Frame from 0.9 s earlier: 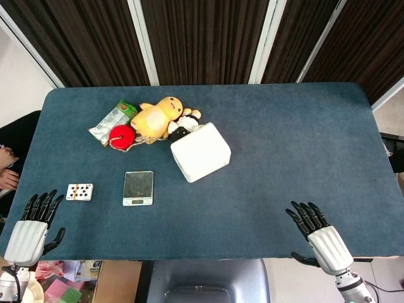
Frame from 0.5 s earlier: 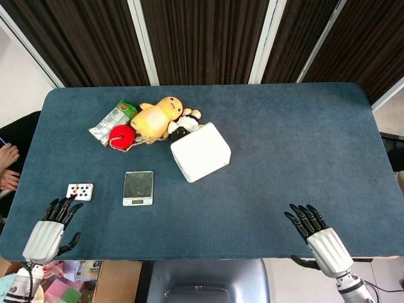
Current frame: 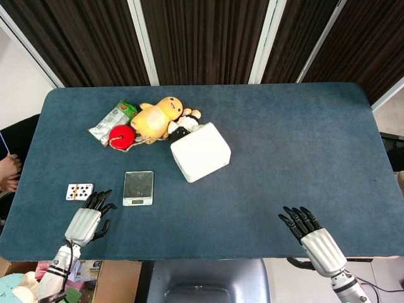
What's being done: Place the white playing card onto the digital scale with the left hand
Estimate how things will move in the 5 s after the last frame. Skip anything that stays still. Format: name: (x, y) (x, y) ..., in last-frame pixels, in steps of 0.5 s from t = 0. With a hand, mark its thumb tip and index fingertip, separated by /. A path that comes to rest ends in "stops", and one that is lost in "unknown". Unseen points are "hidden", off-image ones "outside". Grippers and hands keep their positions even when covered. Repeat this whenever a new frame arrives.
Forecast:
banded deck of white playing cards: (80, 192) (80, 192) (80, 192) (80, 192) (80, 192) (80, 192) (80, 192) (80, 192) (80, 192) (92, 185) (122, 181)
left robot hand: (109, 220)/(116, 208) (115, 214)/(121, 201) (118, 215)/(126, 202) (118, 215)/(126, 203) (120, 215)/(128, 202) (115, 208)/(122, 188) (97, 204)/(102, 177) (78, 205)/(82, 180) (79, 203)/(84, 182) (93, 195)/(98, 176) (123, 192)/(129, 173)
right robot hand: (287, 259)/(279, 215) (287, 256)/(279, 213) (286, 257)/(278, 214) (287, 258)/(278, 214) (287, 258)/(278, 214) (286, 258)/(278, 214) (285, 259)/(277, 216) (284, 261)/(274, 218) (283, 262)/(273, 219) (282, 263)/(271, 220) (281, 265)/(270, 222)

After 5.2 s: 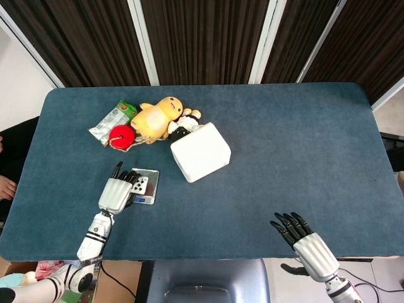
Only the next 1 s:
left robot hand: (134, 194)/(140, 175) (142, 196)/(148, 169) (92, 210)/(96, 180)
right robot hand: (281, 265)/(270, 222) (283, 264)/(273, 220) (289, 264)/(280, 220)

